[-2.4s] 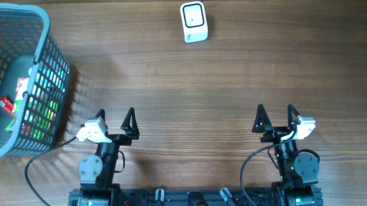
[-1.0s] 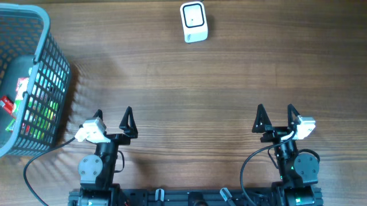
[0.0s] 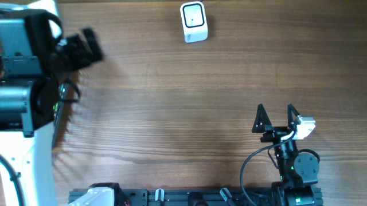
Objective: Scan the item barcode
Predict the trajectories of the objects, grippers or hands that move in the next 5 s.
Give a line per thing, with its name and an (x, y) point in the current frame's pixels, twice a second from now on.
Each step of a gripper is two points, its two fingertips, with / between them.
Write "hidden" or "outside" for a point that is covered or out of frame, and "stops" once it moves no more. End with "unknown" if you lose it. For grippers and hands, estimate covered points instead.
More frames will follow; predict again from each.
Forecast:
cup of instant noodles: hidden hidden (29, 96) (29, 96) hidden hidden (132, 58) (204, 89) (221, 97) stops
left gripper: (87, 30)/(100, 57) (54, 53)/(61, 77) (22, 77)/(22, 96) (24, 87)/(22, 108) outside outside (137, 50)/(137, 75) (210, 76)/(205, 96) (224, 84)/(218, 102) (217, 83)/(211, 101) (209, 83)/(205, 100)

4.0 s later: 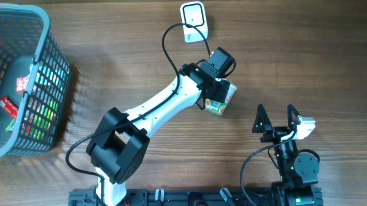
left gripper: (224, 84)/(218, 102) (217, 83)/(211, 101) (209, 83)/(205, 100) (185, 66)/(183, 85) (150, 37)/(150, 58) (107, 44)/(109, 64) (59, 74)/(61, 90) (10, 105)/(14, 117) (10, 97)/(9, 112) (11, 97)/(9, 113) (9, 100)/(7, 116)

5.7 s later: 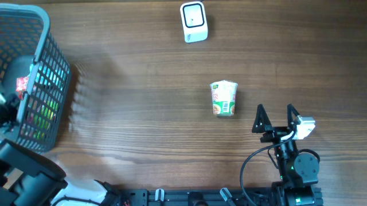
green snack bag: (33, 116) (33, 116) (33, 115) (28, 103) (16, 79) (4, 54) (85, 70) (167, 93) (164, 101) (166, 99) (170, 96)
red stick sachet: (21, 112) (21, 112) (23, 110) (26, 106) hidden hidden hidden (166, 90) (184, 88) (191, 82) (199, 80)
left gripper: (18, 101)/(16, 121) (22, 100)/(20, 121) (23, 103)/(23, 118) (24, 105)/(24, 116) outside outside outside (168, 75)/(167, 90) (174, 77)/(174, 95) (172, 85)/(173, 101) (163, 69)/(166, 86)

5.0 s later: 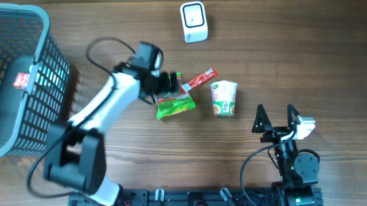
teal packet: (47, 78) (47, 78) (47, 78) (47, 78) (46, 78) (45, 77) (44, 77) (43, 77) (39, 71) (67, 68) (157, 123)
small pink-red pack: (24, 81) (24, 81) hidden hidden hidden hidden hidden hidden hidden hidden (150, 97)
left gripper: (175, 73)/(177, 91) (15, 19)/(24, 31) (22, 55)/(27, 70) (27, 71)/(28, 88) (29, 70)/(30, 86) (31, 69)/(31, 85) (31, 70)/(31, 85) (30, 71)/(30, 85) (26, 68)/(28, 81) (57, 67)/(62, 80) (160, 97)/(160, 117)

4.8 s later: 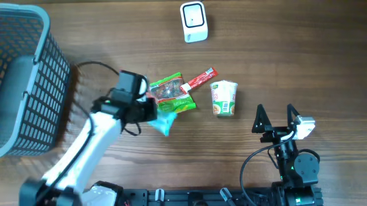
cup of instant noodles: (224, 98) (224, 98) (224, 98) (224, 98) (224, 98) (224, 98) (224, 98) (224, 98) (224, 98) (224, 98) (212, 98)
teal packet: (161, 119) (150, 131) stops
small pink-red pack: (150, 97) hidden hidden (178, 136) stops
left gripper: (154, 100)/(155, 118) (171, 90)/(170, 113) (180, 92)/(177, 115) (168, 87)/(168, 108) (125, 70)/(135, 90) (117, 67)/(128, 86) stops
right gripper: (261, 104)/(290, 104) (261, 104)/(290, 104) (261, 104)/(290, 104) (261, 104)/(290, 104) (261, 104)/(290, 104) (261, 104)/(290, 104) (260, 104)/(289, 104) (260, 103)/(265, 86) (250, 99)/(244, 80) (235, 93)/(231, 86) (217, 103)/(212, 94)

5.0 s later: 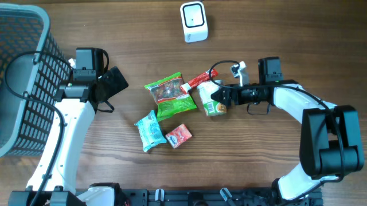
cup of instant noodles: (212, 98) (210, 99) (210, 99) (215, 97) (216, 101) (228, 67) (214, 20) (204, 5) hidden hidden (264, 94)
right gripper: (217, 103)/(212, 94) (216, 93)/(210, 85) (210, 102)/(205, 87) (213, 106)/(209, 88) (214, 108)/(210, 91) (227, 79)/(222, 58) (210, 33)/(206, 11) (205, 10)/(195, 1) outside outside (268, 38)/(271, 16)

